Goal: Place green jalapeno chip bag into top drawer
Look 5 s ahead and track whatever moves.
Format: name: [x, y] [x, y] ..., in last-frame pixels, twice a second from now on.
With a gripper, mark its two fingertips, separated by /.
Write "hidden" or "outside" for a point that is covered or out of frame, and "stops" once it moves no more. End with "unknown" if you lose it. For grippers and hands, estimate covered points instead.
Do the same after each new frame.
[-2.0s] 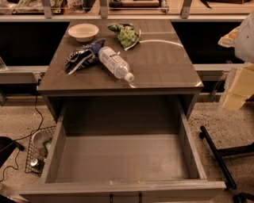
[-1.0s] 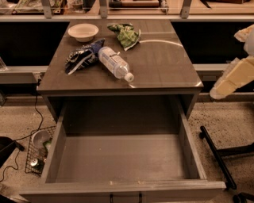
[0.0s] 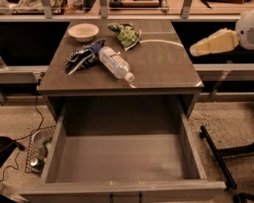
robot gripper with yellow fingers: [191, 51]/[192, 48] [178, 37]/[181, 35] [177, 25]/[181, 22] [174, 26]/[178, 24] [162, 27]/[167, 25] [148, 25]/[153, 23] [138, 24]/[143, 21] [131, 26]/[136, 23] [126, 30]/[132, 26] [121, 34]/[128, 28] [116, 38]/[125, 31]

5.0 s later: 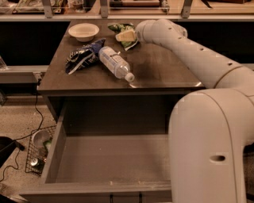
green jalapeno chip bag: [126, 35] [125, 35] [123, 34] [122, 33] [122, 33] [123, 30] [128, 22] [136, 15] [140, 13] [144, 12] [149, 18]
robot gripper with yellow fingers: [116, 38]/[125, 31] [113, 38]/[122, 32] [116, 36]/[120, 33] [117, 35]/[120, 33] [118, 34]/[120, 32] [118, 32]/[121, 30] [123, 24]/[126, 22] [131, 17]/[134, 15] [134, 15]/[138, 12] [138, 14]/[143, 10] [144, 20]/[150, 14]

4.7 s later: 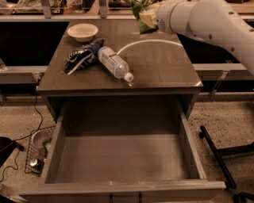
green jalapeno chip bag: [146, 13] [151, 20] [157, 36] [163, 59] [170, 77] [171, 91] [160, 106] [141, 119] [125, 130] [110, 141] [95, 151]
robot gripper with yellow fingers: [140, 14]/[145, 9] [147, 23]/[153, 17] [153, 40]/[159, 34] [160, 62]/[166, 56] [168, 81]/[173, 74] [169, 96]/[174, 89] [160, 112]/[164, 103] [145, 127]/[147, 117] [129, 138]/[129, 127] [113, 147]/[111, 137] [98, 157]/[96, 147]

